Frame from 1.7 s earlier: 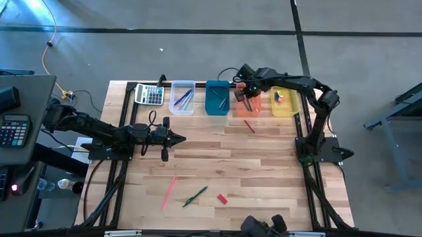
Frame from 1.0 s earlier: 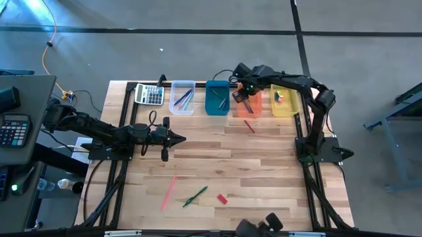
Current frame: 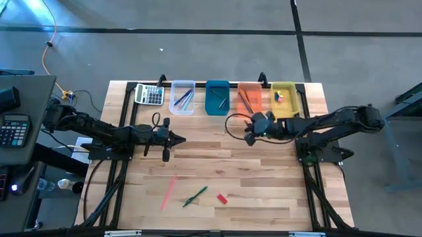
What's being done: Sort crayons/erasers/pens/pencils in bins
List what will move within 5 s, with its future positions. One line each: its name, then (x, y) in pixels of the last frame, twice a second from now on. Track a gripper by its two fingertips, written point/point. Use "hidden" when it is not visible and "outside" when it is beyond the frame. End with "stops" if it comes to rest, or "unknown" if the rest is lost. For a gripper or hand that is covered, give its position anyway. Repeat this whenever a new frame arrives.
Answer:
red crayon: (249, 126) hidden hidden hidden (231, 122) hidden hidden hidden hidden hidden (213, 101)
robot's left gripper: (186, 140)/(186, 140) (186, 139)/(186, 139) (186, 139)/(186, 139) (186, 139)/(186, 140) (186, 139)/(186, 140) (186, 139)/(186, 140) (186, 140)/(186, 140) (186, 140)/(186, 140) (186, 140)/(186, 140) (186, 143)/(186, 143) (185, 155)/(185, 155)
robot's right gripper: (247, 125)/(248, 125) (251, 128)/(255, 125) (250, 132)/(252, 130) (249, 136)/(249, 136) (238, 133)/(238, 133) (222, 102)/(222, 101) (219, 95)/(219, 94) (218, 97)/(220, 95) (216, 98)/(216, 98) (220, 119)/(220, 119) (230, 133)/(230, 133)

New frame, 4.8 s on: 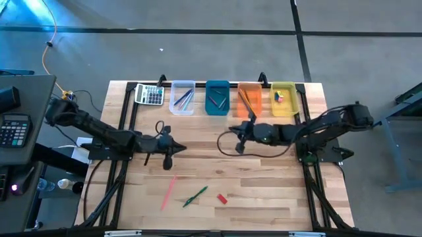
pink pencil: (168, 193) (168, 193) (168, 193) (168, 193) (168, 193) (165, 192) (167, 183) (174, 168) (171, 153) stops
robot's left gripper: (187, 148)/(187, 149) (177, 166)/(177, 166) (165, 185)/(167, 188) (165, 186)/(169, 191) (164, 189)/(165, 192) (161, 188)/(161, 188) (164, 185)/(164, 185) (178, 175)/(178, 175) (181, 172)/(181, 173) (169, 159)/(169, 159) (164, 151)/(164, 152)
robot's right gripper: (228, 128)/(228, 128) (231, 139)/(231, 139) (231, 141)/(231, 141) stops

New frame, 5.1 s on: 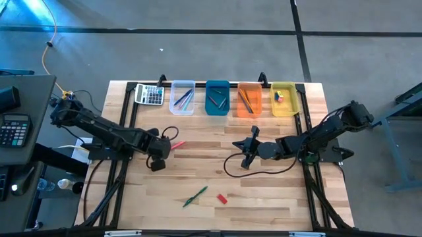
pink pencil: (170, 149) (170, 149) (174, 150) (182, 153) (191, 155) (203, 148) (203, 148) (203, 148) (206, 147) (213, 140) (230, 118)
robot's left gripper: (163, 151)/(163, 153) (160, 151)/(161, 156) (159, 157)/(159, 158) (165, 162)/(165, 162) (182, 160)/(182, 160) (186, 156)/(186, 156) (185, 157)/(185, 157) (182, 162)/(182, 162) (182, 154)/(182, 154) (183, 149)/(183, 149) (188, 143)/(188, 143)
robot's right gripper: (232, 144)/(232, 144) (232, 144)/(232, 144) (232, 144)/(232, 144) (233, 144)/(233, 144) (227, 148)/(227, 148) (216, 150)/(216, 150) (213, 150)/(213, 144) (214, 149)/(214, 145) (218, 147)/(218, 147) (224, 145)/(224, 144) (242, 125)/(242, 124)

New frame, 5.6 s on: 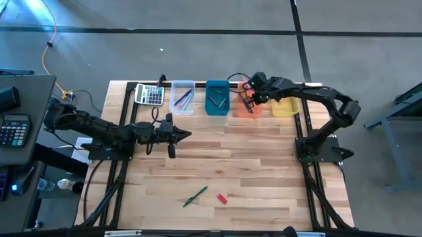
pink pencil: (250, 92) (248, 97) (247, 99) stops
red eraser: (222, 199) (222, 199) (222, 199) (222, 199) (222, 199) (222, 199) (222, 199) (222, 199) (222, 199) (219, 192) (216, 184)
robot's left gripper: (192, 134)/(192, 134) (192, 133)/(192, 133) (192, 133)/(192, 133) (192, 134)/(192, 134) (192, 136)/(192, 136) (183, 137)/(183, 137) (183, 137)/(183, 137) (184, 137)/(184, 137) (184, 138)/(184, 138) (184, 138)/(184, 138) (183, 150)/(183, 151)
robot's right gripper: (255, 100)/(256, 100) (255, 104)/(255, 104) (254, 105)/(254, 105) (251, 106)/(255, 104) (242, 105)/(242, 104) (223, 134)/(223, 134) (228, 165)/(228, 165) (227, 197)/(228, 195) (221, 202)/(227, 193) (223, 199)/(224, 197) (219, 188)/(220, 185)

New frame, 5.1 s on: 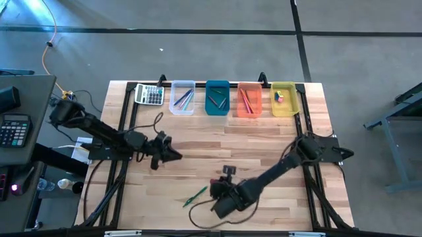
red eraser: (216, 183) (201, 173) (222, 156) (232, 133) hidden hidden hidden hidden hidden hidden (276, 97)
robot's left gripper: (182, 156)/(182, 158) (191, 169)/(190, 173) (194, 162)/(193, 167) (197, 153)/(197, 154) (199, 140)/(199, 140) (199, 133)/(199, 133) (199, 132)/(199, 132) (199, 135)/(199, 135) (198, 138)/(198, 138) (199, 145)/(199, 145) (199, 161)/(199, 161)
robot's right gripper: (216, 183)/(217, 180) (202, 175)/(202, 172) (222, 158)/(223, 155) (233, 135)/(234, 133) (252, 106)/(254, 104) (279, 89)/(281, 89) (277, 95)/(278, 95) (276, 96)/(279, 95) (276, 93)/(283, 92) (253, 96)/(253, 96) (244, 108)/(244, 108)

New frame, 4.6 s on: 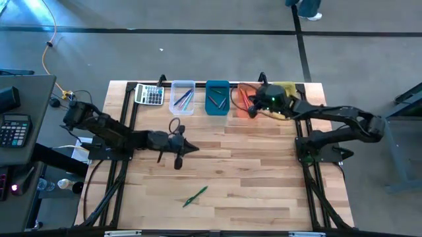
green pen: (195, 196) (195, 196) (195, 196) (195, 196) (194, 195) (193, 194) (192, 192) (187, 170) (199, 143) (206, 134) (208, 137)
robot's left gripper: (199, 149)/(199, 149) (198, 165)/(198, 165) (193, 184)/(192, 190) (193, 192)/(193, 199) (192, 191)/(191, 198) (187, 185)/(186, 192) (183, 188)/(183, 190) (178, 171)/(178, 172) (186, 144)/(186, 144) (201, 141)/(201, 141) (202, 143)/(202, 143)
robot's right gripper: (249, 97)/(249, 97) (244, 110)/(244, 110) (243, 110)/(243, 110) (242, 113)/(242, 113) (241, 115)/(241, 115) (242, 115)/(242, 115) (241, 116)/(241, 116) (241, 116)/(241, 116) (240, 118)/(240, 118) (240, 117)/(240, 117) (232, 119)/(232, 119)

